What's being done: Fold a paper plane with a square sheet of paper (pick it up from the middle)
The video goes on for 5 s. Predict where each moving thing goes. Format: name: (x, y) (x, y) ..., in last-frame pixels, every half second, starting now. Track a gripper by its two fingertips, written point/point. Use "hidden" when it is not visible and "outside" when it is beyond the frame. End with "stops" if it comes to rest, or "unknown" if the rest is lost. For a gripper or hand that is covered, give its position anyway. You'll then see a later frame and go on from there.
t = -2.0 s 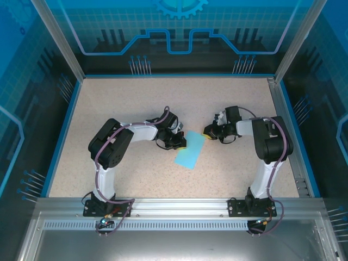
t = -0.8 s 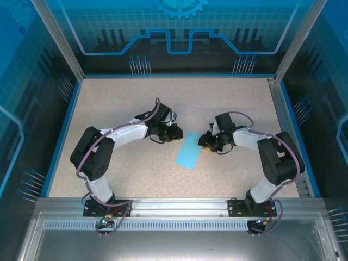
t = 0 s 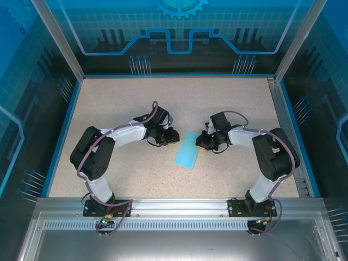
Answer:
light blue folded paper: (189, 150) (183, 145) (178, 142) (179, 144) stops
robot's left gripper: (175, 142)/(178, 141) (160, 137)/(165, 135) (161, 138)/(167, 134) (163, 142)/(169, 138) (166, 144)/(172, 140) (166, 146)/(172, 141) (167, 145)/(174, 140) (168, 144)/(174, 140) (168, 145)/(175, 141) stops
robot's right gripper: (196, 145)/(197, 146) (187, 132)/(187, 133) (183, 137)/(185, 137) (187, 135)/(192, 136) (185, 142)/(189, 144) (185, 144)/(189, 146) stops

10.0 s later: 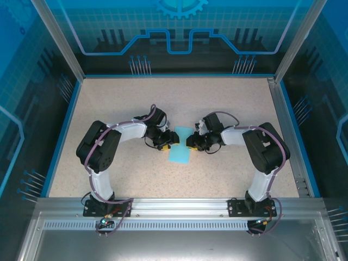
robot's left gripper: (170, 148)/(178, 144) (170, 149)/(179, 145) (170, 148)/(178, 145) (168, 146)/(176, 143) (167, 148)/(176, 145) (167, 149)/(176, 146) (167, 155)/(176, 152) (170, 155)/(177, 152) (171, 153)/(178, 151) (174, 147)/(179, 145) (176, 145)/(179, 144)
robot's right gripper: (186, 146)/(189, 147) (186, 146)/(189, 147) (186, 146)/(189, 147) (187, 148)/(191, 150) (186, 150)/(190, 152) (185, 154)/(190, 155) (185, 154)/(190, 155) (185, 154)/(189, 155) (185, 154)/(189, 155) (188, 152)/(193, 153) (171, 159)/(181, 154)

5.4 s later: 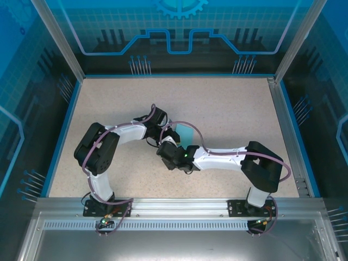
robot's left gripper: (176, 145)/(179, 143) (176, 145)/(179, 144) (172, 145)/(178, 143) (165, 143)/(173, 140) (165, 145)/(172, 142) (170, 147)/(176, 145) (175, 148)/(180, 145) (177, 147)/(182, 145) (178, 148)/(183, 146) (180, 148)/(183, 146) (181, 146)/(184, 144)
robot's right gripper: (169, 159)/(177, 153) (175, 156)/(178, 153) (180, 153)/(180, 153) (185, 151)/(185, 150) (189, 147)/(189, 147) stops

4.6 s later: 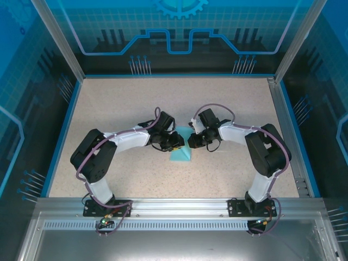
robot's right gripper: (189, 145)/(190, 145) (189, 146)/(190, 146) (189, 146)/(190, 146) (190, 146)/(191, 146) (190, 146)/(191, 146) (190, 146)/(190, 146) (190, 146)/(191, 146) (189, 146)/(192, 145) (190, 150)/(191, 150) (186, 158)/(187, 158) (187, 159)/(189, 159)

